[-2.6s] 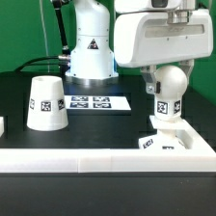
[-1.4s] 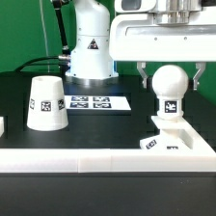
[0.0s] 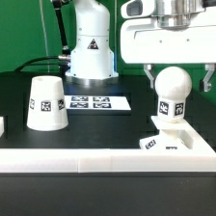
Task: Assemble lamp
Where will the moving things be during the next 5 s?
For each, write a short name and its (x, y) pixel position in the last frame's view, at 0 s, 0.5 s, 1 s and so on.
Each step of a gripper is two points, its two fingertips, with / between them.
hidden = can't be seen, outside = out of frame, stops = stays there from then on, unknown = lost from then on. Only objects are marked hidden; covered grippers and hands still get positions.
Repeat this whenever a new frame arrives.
white lamp base: (167, 139) (167, 139) (167, 139) (167, 139) (167, 139) (167, 139) (167, 139) (166, 139) (167, 139) (166, 137) (166, 135)
gripper: (161, 88)/(200, 90) (154, 91)/(197, 88) (155, 93)/(194, 87) (162, 93)/(185, 87) (168, 94)/(176, 87) (183, 96)/(170, 90) (184, 96)/(168, 91) (181, 96)/(168, 91) (169, 96)/(177, 92) (164, 95)/(181, 93) (156, 92)/(186, 92)

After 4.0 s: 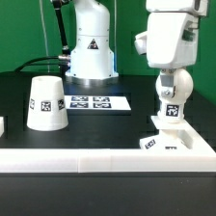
white lamp bulb: (174, 96) (173, 94) (172, 92) (171, 93) (171, 94) (170, 95) (169, 96) (171, 96) (174, 96) stops
white lamp base: (167, 139) (166, 137) (166, 135) (167, 136) (168, 138) (166, 138) (164, 138) (164, 138) (165, 139) (167, 139) (167, 139)
gripper: (169, 96)/(177, 92) (164, 95)/(181, 93) (156, 92)/(186, 92) (153, 91)/(188, 93) (154, 91)/(188, 94) (164, 88)/(190, 94) (165, 88)/(193, 96) (160, 90)/(200, 93) (157, 93)/(199, 91) (162, 95)/(195, 90) (167, 97)/(187, 89)

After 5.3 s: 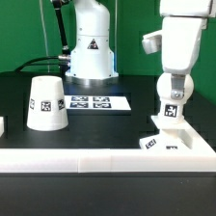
white lamp base: (167, 139) (167, 139) (167, 138) (166, 137) (166, 136) (166, 136) (166, 137) (167, 137) (168, 137) (168, 136) (164, 136)
gripper: (177, 97)/(183, 89) (184, 98)/(177, 89) (183, 97)/(175, 90) (174, 96)/(181, 90) (167, 95)/(189, 92) (162, 93)/(191, 93) (156, 92)/(190, 94) (154, 92)/(189, 95) (157, 90)/(186, 96) (165, 89)/(181, 96) (175, 87)/(181, 95)

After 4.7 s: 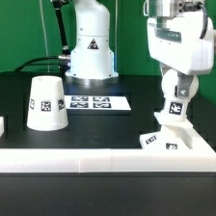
white lamp bulb: (178, 95) (167, 94) (156, 94) stops
white lamp base: (168, 136) (160, 136) (152, 136) stops
gripper: (168, 88)/(181, 96) (180, 87)/(182, 95) (183, 87)/(185, 96) (186, 84)/(199, 93) (182, 83)/(204, 91) (175, 82)/(204, 89) (157, 84)/(189, 90) (136, 83)/(172, 87) (110, 83)/(146, 86) (74, 82)/(110, 84) (51, 79)/(87, 81)

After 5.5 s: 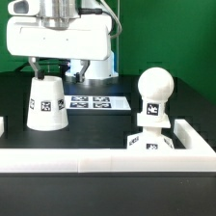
white lamp shade: (47, 104) (47, 104) (47, 104) (48, 104) (64, 96) (88, 79) (94, 65) (113, 41) (140, 31) (157, 50) (158, 81)
gripper: (42, 79)/(75, 81) (47, 85)/(80, 88) (50, 90)/(78, 92) (63, 94)/(65, 94) (79, 92)/(81, 93) (110, 61)/(112, 61) (115, 46)/(117, 46) (129, 26)/(132, 26) (162, 13)/(165, 13) (179, 36)/(181, 35) (179, 65)/(182, 65)

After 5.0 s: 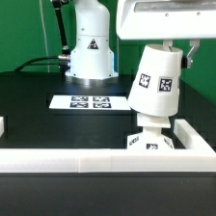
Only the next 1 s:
white lamp base: (152, 136) (153, 138) (147, 137)
white lamp shade: (158, 81) (159, 88) (151, 96)
gripper: (179, 65)/(182, 65) (180, 74)/(183, 74) (164, 68)/(187, 68)

